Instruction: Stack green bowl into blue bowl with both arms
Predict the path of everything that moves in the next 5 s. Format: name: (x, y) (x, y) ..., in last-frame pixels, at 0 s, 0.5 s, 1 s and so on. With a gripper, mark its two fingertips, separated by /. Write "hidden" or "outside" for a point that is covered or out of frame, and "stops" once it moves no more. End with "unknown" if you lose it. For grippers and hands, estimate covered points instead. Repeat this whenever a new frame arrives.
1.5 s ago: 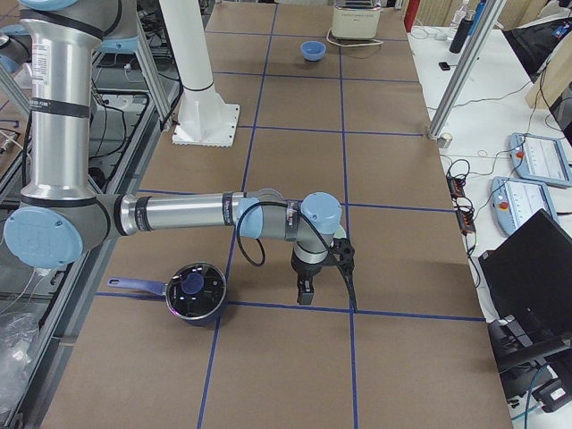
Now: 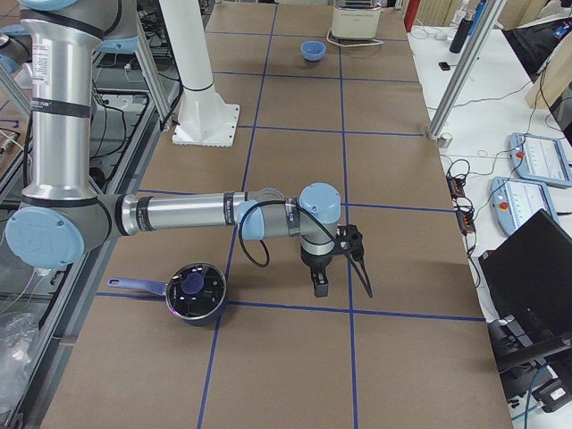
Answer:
blue bowl: (313, 51) (313, 51) (313, 51) (313, 51) (313, 51) (313, 51) (312, 52) (315, 65) (315, 89) (313, 104) (311, 117)
robot's left gripper: outside outside (323, 9)/(319, 14) (317, 25)/(314, 32) (315, 35)/(311, 42) (312, 42)/(309, 47) (312, 46)/(312, 46) (319, 51)/(319, 51) (315, 81)/(315, 81) (310, 106)/(310, 106) (310, 112)/(310, 113)
robot's right gripper: (316, 260)/(324, 289) (327, 240)/(336, 268) (326, 227)/(334, 255) (324, 231)/(331, 259) stops

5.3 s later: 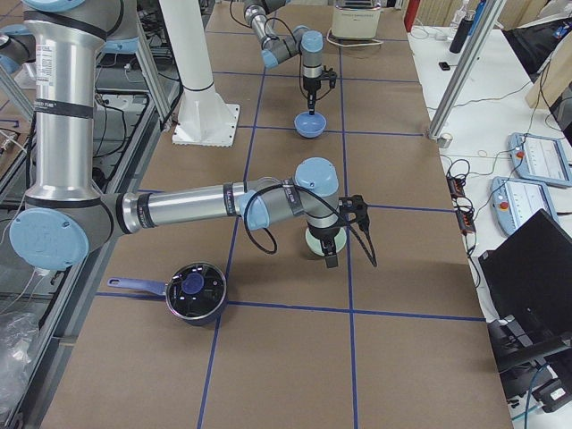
green bowl: (325, 238) (325, 238) (325, 238) (325, 238) (325, 238) (325, 238) (326, 237) (326, 236) (329, 228) (340, 192) (329, 154)
robot's left gripper: (310, 115)/(310, 115) (311, 111)/(310, 116) (318, 76)/(316, 86) (336, 22)/(331, 31) outside outside outside outside outside outside outside
robot's right gripper: (325, 234)/(332, 262) (325, 234)/(332, 262) (323, 232)/(329, 260) (324, 225)/(327, 252) (322, 223)/(326, 248) (325, 227)/(330, 249) (331, 241)/(336, 259) (331, 249)/(333, 256) (330, 247)/(330, 249) (344, 202)/(344, 204) (336, 143)/(336, 145)

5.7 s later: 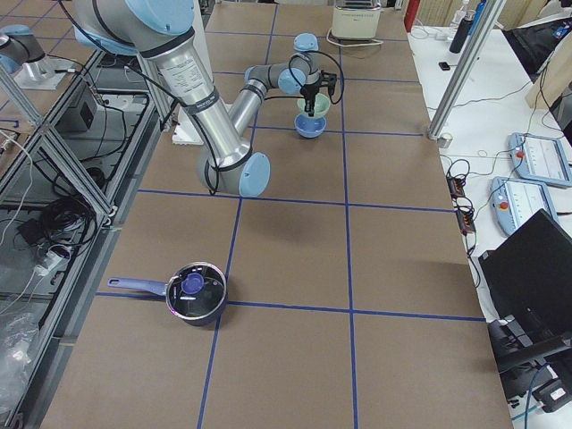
green bowl: (314, 105) (312, 113) (311, 120) stops
robot's right gripper: (312, 114)/(312, 115) (309, 123)/(309, 123) (309, 127)/(308, 128) (309, 129)/(309, 130) (308, 131)/(308, 132) (308, 131)/(308, 132) (315, 121)/(314, 131) (345, 129)/(345, 147) (360, 191)/(366, 214) (323, 266)/(329, 295) (295, 295)/(296, 328)

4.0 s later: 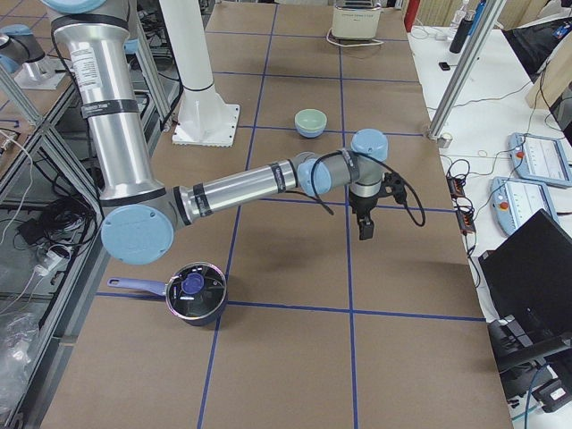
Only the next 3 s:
robot's right gripper: (359, 198)/(365, 221) (320, 270)/(325, 300) (295, 296)/(295, 329) stops

